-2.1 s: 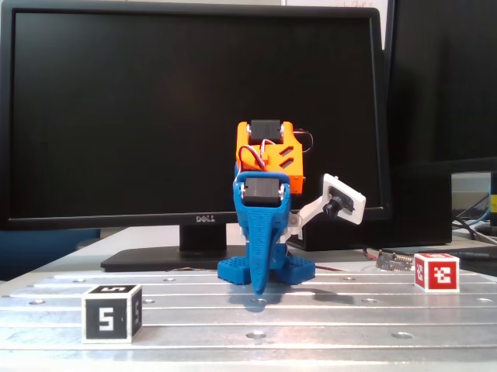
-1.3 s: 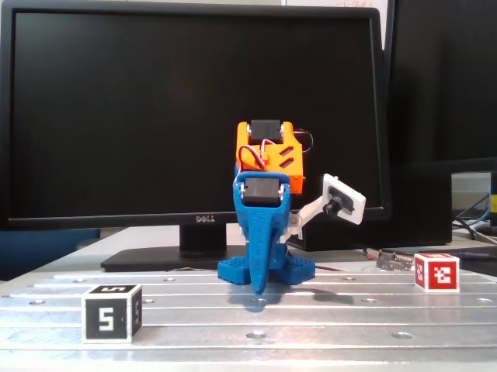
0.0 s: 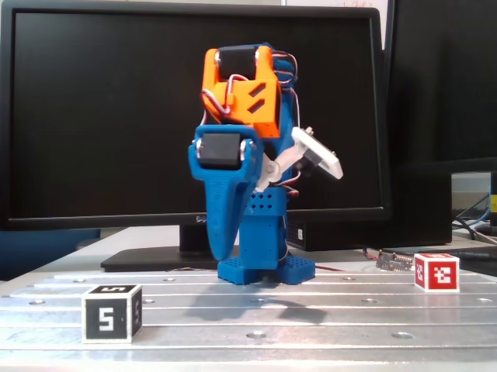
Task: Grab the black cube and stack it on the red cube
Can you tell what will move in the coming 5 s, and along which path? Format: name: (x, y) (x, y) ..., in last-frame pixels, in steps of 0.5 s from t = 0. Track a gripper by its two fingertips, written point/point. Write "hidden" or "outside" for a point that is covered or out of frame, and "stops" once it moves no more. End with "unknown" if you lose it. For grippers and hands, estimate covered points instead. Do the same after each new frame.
blue gripper: (220, 259)/(223, 256) (200, 266)/(203, 262) (161, 269)/(170, 262) (123, 271)/(136, 262) (94, 276)/(112, 264) (102, 288)/(123, 272) (108, 301)/(126, 283) (107, 316)/(126, 296) (108, 329)/(127, 306) (108, 341)/(128, 315) (105, 340)/(125, 315)

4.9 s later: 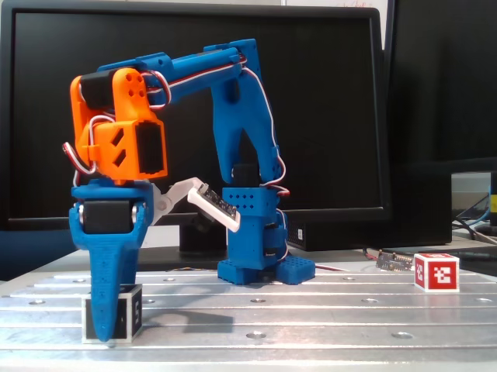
black cube: (112, 313) (115, 312) (115, 312) (114, 314) (114, 315) (116, 314) (117, 313) (117, 312) (116, 309) (112, 299) (168, 267)
blue gripper: (103, 340)/(124, 315) (113, 337)/(127, 315) (113, 337)/(127, 315) (118, 327)/(130, 306) (118, 325)/(130, 304) (109, 332)/(125, 309) (113, 340)/(129, 316) (115, 339)/(129, 316) (113, 334)/(128, 312) (109, 322)/(125, 301) (175, 289)/(171, 273)

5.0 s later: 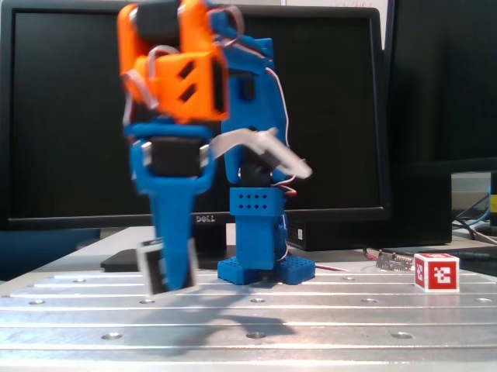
black cube: (168, 267) (299, 236) (444, 230) (478, 226) (485, 223) (477, 221) (446, 220) (438, 223) (436, 226) (434, 229) (435, 232)
blue gripper: (175, 289)/(171, 273) (335, 256)/(286, 247) (470, 243)/(413, 241) (495, 236)/(448, 235) (495, 231)/(460, 230) (489, 228)/(455, 228) (468, 229)/(425, 230) (462, 231)/(417, 232) (459, 233)/(415, 235) (457, 236)/(413, 237) (458, 238)/(414, 240)

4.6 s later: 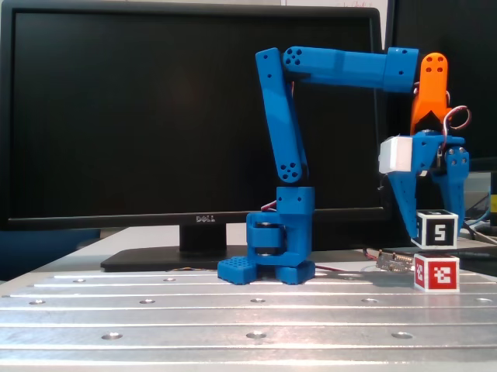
black cube: (434, 229) (436, 232) (437, 235) (438, 238) stops
blue gripper: (457, 236)/(412, 238) (459, 239)/(415, 240) (461, 241)/(417, 243) (462, 243)/(418, 246) (459, 246)/(416, 248) (460, 246)/(416, 248) (461, 249)/(416, 248) (466, 244)/(412, 242) (474, 223)/(411, 223) (484, 197)/(414, 198) (392, 213)/(332, 211)

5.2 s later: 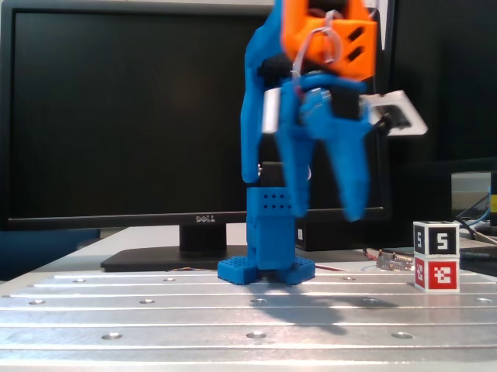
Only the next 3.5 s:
blue gripper: (355, 219)/(300, 216) (276, 231)/(250, 221) (238, 236)/(243, 229) (243, 256)/(246, 251) (250, 270)/(252, 266) (256, 279)/(257, 275) (258, 284)/(259, 280) (259, 285)/(259, 281)

